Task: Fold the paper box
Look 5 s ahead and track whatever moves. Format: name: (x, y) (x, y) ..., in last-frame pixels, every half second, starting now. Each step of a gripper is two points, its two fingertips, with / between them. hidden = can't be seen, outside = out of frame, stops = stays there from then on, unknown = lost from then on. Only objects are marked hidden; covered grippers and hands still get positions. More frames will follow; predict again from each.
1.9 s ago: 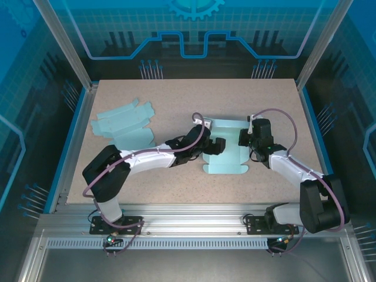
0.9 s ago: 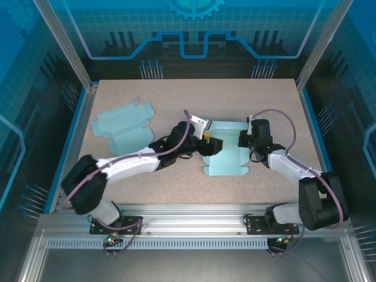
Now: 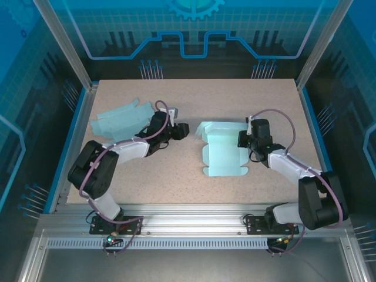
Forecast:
light blue paper box: (226, 148) (226, 149) (226, 149) (226, 148) (224, 146) (223, 144) (220, 145) (217, 147) (214, 150) (210, 152) (204, 154)
robot's left gripper: (178, 127)/(187, 127) (193, 133)/(201, 136) (196, 137)/(204, 142) (203, 131)/(209, 139) (206, 129)/(211, 135) (206, 125)/(211, 129) (206, 119)/(207, 119) (200, 124)/(202, 124) (194, 135)/(195, 135) (189, 140)/(190, 140) (184, 140)/(185, 140)
robot's right gripper: (242, 134)/(243, 134) (241, 134)/(243, 134) (241, 134)/(242, 134) (240, 134)/(242, 134) (240, 134)/(242, 134) (241, 133)/(242, 133) (239, 131)/(240, 131) (235, 132)/(236, 132) (229, 137)/(231, 137) (225, 140)/(226, 140) (220, 143)/(221, 143)

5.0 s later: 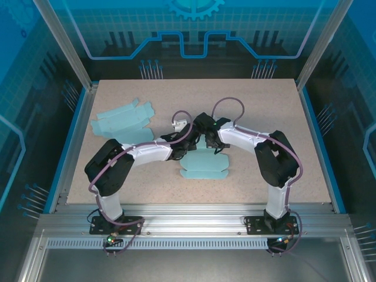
light blue paper box: (204, 154) (203, 156) (210, 160) (213, 160) (208, 160) (203, 156) (200, 155) (204, 158) (209, 154) (210, 157) (207, 158)
robot's left gripper: (184, 140)/(185, 140) (180, 142)/(186, 140) (177, 135)/(188, 133) (181, 150)/(191, 149) (185, 148)/(189, 148) (181, 145)/(183, 145) (176, 145)/(182, 146) (171, 138)/(186, 139) (148, 135)/(165, 132) stops
robot's right gripper: (220, 143)/(221, 143) (220, 145)/(221, 144) (223, 147)/(224, 147) (223, 148)/(224, 148) (221, 150)/(222, 150) (216, 148)/(217, 148) (215, 147)/(216, 147) (217, 150)/(218, 149) (223, 151)/(225, 150) (226, 152)/(226, 151) (218, 153)/(228, 145)

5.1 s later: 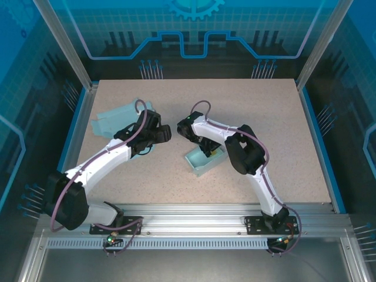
light blue paper box: (207, 158) (207, 158) (207, 158) (207, 158) (205, 156) (207, 150) (213, 147) (213, 147) (213, 147) (208, 143) (198, 133)
robot's left gripper: (150, 134)/(166, 131) (154, 137)/(168, 135) (164, 141)/(178, 142) (161, 141)/(180, 143) (163, 148)/(182, 150) (173, 162)/(192, 164) (177, 153)/(195, 155) (179, 140)/(192, 145) (187, 145)/(196, 150) (187, 144)/(191, 146) (176, 145)/(180, 146)
robot's right gripper: (216, 152)/(227, 143) (210, 136)/(230, 126) (245, 165)/(271, 164) (234, 182)/(249, 184) (220, 168)/(229, 170) (222, 147)/(231, 149) (240, 141)/(256, 147) (247, 156)/(267, 163) (247, 158)/(266, 166) stops

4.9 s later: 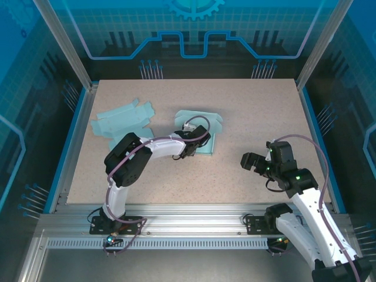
light blue paper box: (198, 132) (196, 135) (196, 135) (196, 135) (196, 135) (196, 135) (197, 136) (203, 135) (205, 135) (203, 139) (201, 145)
robot's left gripper: (179, 144)/(181, 145) (174, 139)/(185, 141) (159, 130)/(171, 133) (161, 125)/(172, 128) (167, 124)/(176, 127) (170, 125)/(175, 126) (178, 126)/(180, 127) (188, 126)/(191, 126) (192, 127)/(194, 127) (189, 132)/(192, 132) (186, 140)/(189, 140)
robot's right gripper: (245, 159)/(264, 166) (244, 160)/(264, 165) (236, 157)/(256, 159) (218, 129)/(237, 127) (210, 130)/(225, 127) (210, 127)/(219, 126) (212, 129)/(213, 129) (221, 129)/(221, 128) (223, 131)/(224, 131) (220, 134)/(223, 134) (216, 140)/(219, 140)

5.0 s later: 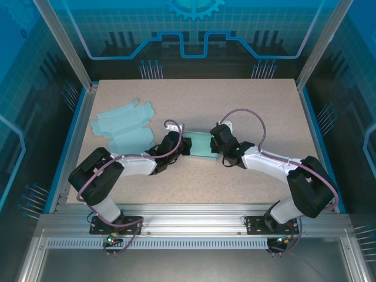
light blue paper box: (201, 145) (199, 145) (200, 146) (202, 147) (202, 147) (202, 147) (202, 148) (202, 150) (201, 151) (201, 151) (196, 151)
robot's left gripper: (186, 140)/(189, 140) (185, 145)/(188, 145) (177, 153)/(188, 154) (173, 153)/(190, 154) (163, 155)/(181, 158) (160, 126)/(180, 126) (171, 133)/(190, 134) (171, 146)/(186, 146) (172, 147)/(185, 147) (176, 146)/(187, 146) (178, 145)/(182, 144)
robot's right gripper: (216, 140)/(219, 140) (216, 146)/(219, 147) (219, 152)/(223, 152) (216, 155)/(228, 155) (220, 160)/(242, 159) (227, 137)/(250, 138) (213, 138)/(234, 138) (212, 148)/(230, 148) (212, 149)/(228, 149) (213, 151)/(232, 153) (208, 151)/(223, 156)

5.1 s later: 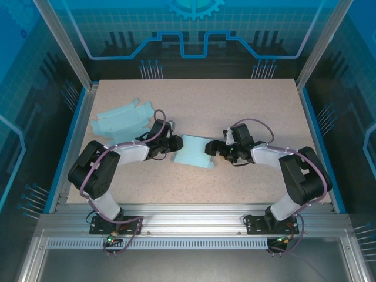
light blue paper box: (194, 152) (194, 152) (194, 147) (194, 145) (195, 145) (198, 145) (209, 145) (216, 145) (216, 144) (211, 147) (204, 156)
robot's left gripper: (178, 144)/(181, 143) (178, 144)/(181, 143) (178, 141)/(179, 141) (177, 142)/(178, 141) (177, 142)/(179, 142) (171, 134)/(180, 134) (192, 152)/(201, 173) (202, 141)/(212, 158) (204, 143)/(210, 153) (201, 149)/(204, 155) (196, 154)/(197, 162)
robot's right gripper: (206, 150)/(220, 155) (203, 148)/(212, 153) (202, 147)/(212, 152) (201, 147)/(211, 152) (200, 143)/(205, 147) (205, 143)/(209, 147) (220, 142)/(224, 146) (223, 146)/(227, 151) (222, 144)/(226, 150) (221, 146)/(231, 155) (230, 143)/(244, 152)

